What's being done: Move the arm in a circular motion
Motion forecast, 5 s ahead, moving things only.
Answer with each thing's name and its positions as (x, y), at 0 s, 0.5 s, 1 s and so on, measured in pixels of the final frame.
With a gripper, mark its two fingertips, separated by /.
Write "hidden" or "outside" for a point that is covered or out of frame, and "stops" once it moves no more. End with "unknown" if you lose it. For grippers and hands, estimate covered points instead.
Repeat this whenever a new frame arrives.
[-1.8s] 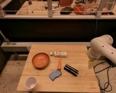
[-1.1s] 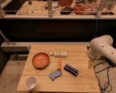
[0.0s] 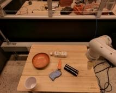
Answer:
robot's right gripper: (89, 68)/(85, 54) (83, 68)/(79, 55) (79, 69)/(75, 56) (75, 69)/(69, 56) (68, 68)/(63, 56) (65, 65)/(59, 53) (64, 62)/(58, 50) (65, 60)/(59, 49) (67, 58)/(62, 47) (71, 56)/(67, 45) (75, 56)/(72, 45)

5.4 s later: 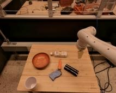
robot's right gripper: (79, 57)/(76, 46) (82, 59)/(79, 47) (83, 61)/(80, 49) (83, 63)/(80, 50) (83, 64)/(79, 52) (79, 66)/(75, 53) (75, 67)/(70, 54) (70, 66)/(65, 54) (65, 63)/(59, 52) (63, 59)/(58, 48) (65, 57)/(61, 46)

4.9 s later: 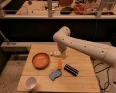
robot's right gripper: (64, 58)/(59, 47) (67, 56)/(63, 45) (73, 54)/(69, 44) (76, 55)/(74, 44) (80, 57)/(78, 46) (84, 58)/(82, 47) (85, 60)/(84, 49) (86, 62)/(85, 50) (85, 65)/(83, 52) (83, 66)/(80, 54) (78, 68)/(74, 55)

